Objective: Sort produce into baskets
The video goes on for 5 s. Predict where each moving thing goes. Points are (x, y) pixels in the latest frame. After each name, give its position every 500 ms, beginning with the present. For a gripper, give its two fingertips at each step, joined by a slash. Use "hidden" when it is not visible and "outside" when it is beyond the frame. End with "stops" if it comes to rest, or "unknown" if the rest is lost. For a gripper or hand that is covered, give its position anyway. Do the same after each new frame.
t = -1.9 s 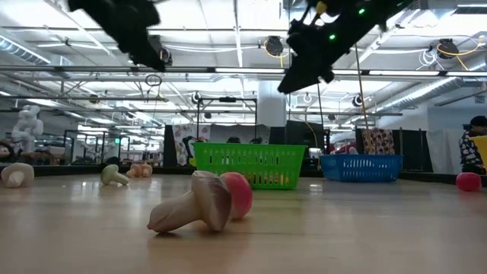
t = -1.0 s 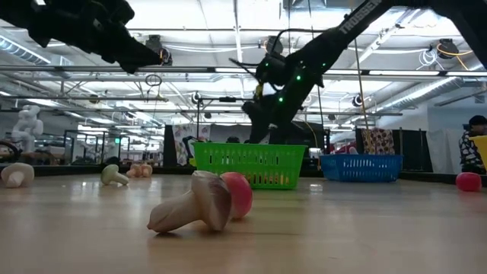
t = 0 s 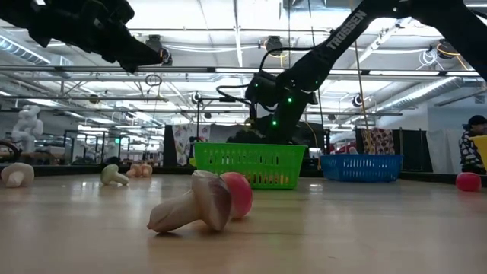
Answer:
small beige toy mushroom: hidden hidden (320, 125) (346, 133) (367, 144) hidden hidden hidden hidden hidden hidden
robot's left gripper: (162, 61)/(159, 58) (162, 61)/(159, 58) (160, 65)/(157, 62) (159, 67)/(156, 64) (159, 67)/(156, 63) (156, 71)/(154, 68) (139, 42)/(133, 34) (42, 29)/(29, 12) outside outside outside
robot's right gripper: (252, 174)/(267, 174) (257, 175)/(265, 175) (284, 137)/(291, 137) (347, 131)/(354, 127) (362, 146)/(370, 140) (360, 146)/(370, 137) (313, 106)/(324, 106) (275, 69)/(282, 76) (264, 82)/(271, 86) (259, 88)/(265, 91) (260, 88)/(265, 90)

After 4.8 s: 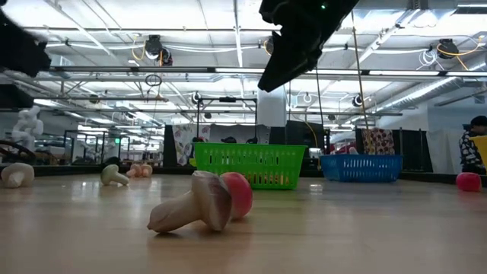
cream toy mushroom: hidden hidden hidden hidden hidden (96, 77) (157, 73) (171, 72) (186, 85) (208, 106) (230, 128)
robot's left gripper: outside outside outside outside outside (105, 87)/(95, 82) (161, 87)/(160, 82) (171, 86)/(171, 81) (174, 84)/(174, 79) (175, 87)/(176, 79) (153, 94)/(151, 87)
robot's right gripper: (260, 88)/(265, 90) (260, 88)/(265, 90) (260, 87)/(265, 90) (259, 87)/(264, 89) (259, 86)/(264, 89) (213, 83)/(222, 85) (179, 76)/(186, 69) (178, 74)/(184, 69) (182, 75)/(184, 73) (184, 76)/(184, 76) (236, 127)/(236, 127)

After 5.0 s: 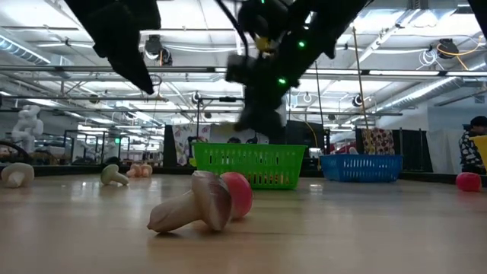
cream toy mushroom: (230, 128) (306, 136) (355, 141) (373, 149) hidden hidden hidden hidden hidden hidden hidden
red-capped toy mushroom: (231, 196) (231, 196) (231, 196) (231, 196) (231, 196) (231, 196) (231, 196) (231, 196) (231, 196) (231, 196) (229, 184)
robot's left gripper: (153, 94)/(151, 87) (144, 100)/(143, 98) (135, 104)/(133, 104) (136, 87)/(143, 84) (138, 80)/(146, 76) (139, 81)/(147, 78) (147, 77)/(145, 70) (148, 74)/(146, 66) (150, 67)/(147, 58) (151, 60)/(147, 50) (151, 59)/(147, 50)
robot's right gripper: (236, 127)/(236, 127) (326, 135)/(326, 135) (364, 137)/(364, 137) (384, 144)/(384, 144) (384, 139)/(384, 137) (351, 119)/(356, 119) (288, 78)/(287, 85) (233, 26)/(218, 37) (241, 128)/(204, 128) (245, 190)/(207, 172) (242, 224)/(211, 204)

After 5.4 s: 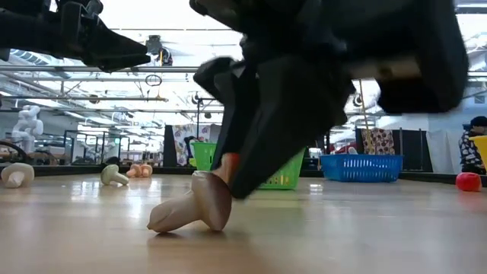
red-capped toy mushroom: (228, 172) (340, 88) (413, 92) hidden hidden hidden hidden hidden hidden hidden hidden
robot's left gripper: (151, 59)/(147, 50) (151, 59)/(147, 50) (151, 59)/(147, 50) (151, 58)/(147, 49) (152, 46)/(147, 36) (152, 45)/(147, 35) (152, 45)/(147, 37) (152, 65)/(149, 60) stops
robot's right gripper: (233, 190)/(220, 184) (354, 96)/(343, 98) (479, 105)/(458, 107) outside outside outside (337, 63)/(341, 68) (245, 116)/(254, 118) (244, 164)/(254, 164) (240, 171)/(251, 171) (245, 171)/(248, 171)

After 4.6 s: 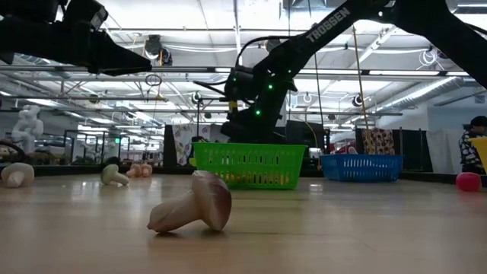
pale greenish toy mushroom: hidden hidden (323, 96) (413, 56) hidden hidden hidden hidden hidden hidden hidden
robot's left gripper: (152, 68)/(150, 63) (152, 68)/(150, 63) (152, 68)/(150, 63) (152, 68)/(150, 62) (143, 77)/(140, 65) (141, 79)/(140, 66) (141, 80)/(139, 68) (132, 112)/(138, 109) (123, 148)/(136, 151) (129, 162)/(143, 165) (132, 174)/(145, 177)
robot's right gripper: (241, 171)/(250, 171) (245, 167)/(248, 168) (292, 121)/(295, 122) (388, 55)/(390, 59) outside outside outside (368, 55)/(376, 65) (297, 53)/(306, 62) stops

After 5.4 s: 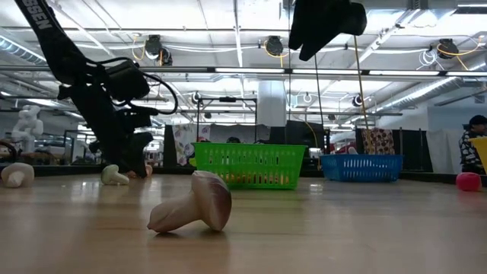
pink toy mushroom: (135, 171) (146, 129) (157, 87) (152, 57) (151, 32) (153, 33) (156, 36) (158, 39) hidden hidden hidden
robot's left gripper: (134, 177)/(143, 178) (138, 164)/(141, 164) (166, 94)/(158, 86) (162, 56)/(150, 47) (162, 37)/(149, 27) (171, 42)/(160, 32) (170, 42)/(158, 33) (173, 44)/(162, 34) (179, 51)/(158, 32) (160, 107)/(155, 100) (154, 123)/(154, 120)
robot's right gripper: (294, 51)/(303, 61) (259, 40)/(268, 51) (196, 41)/(198, 44) (165, 12)/(166, 9) (159, 20)/(161, 16) (160, 25)/(162, 17) (157, 39)/(160, 29) (159, 38)/(160, 33) (164, 30)/(166, 27) (223, 23)/(225, 24) outside

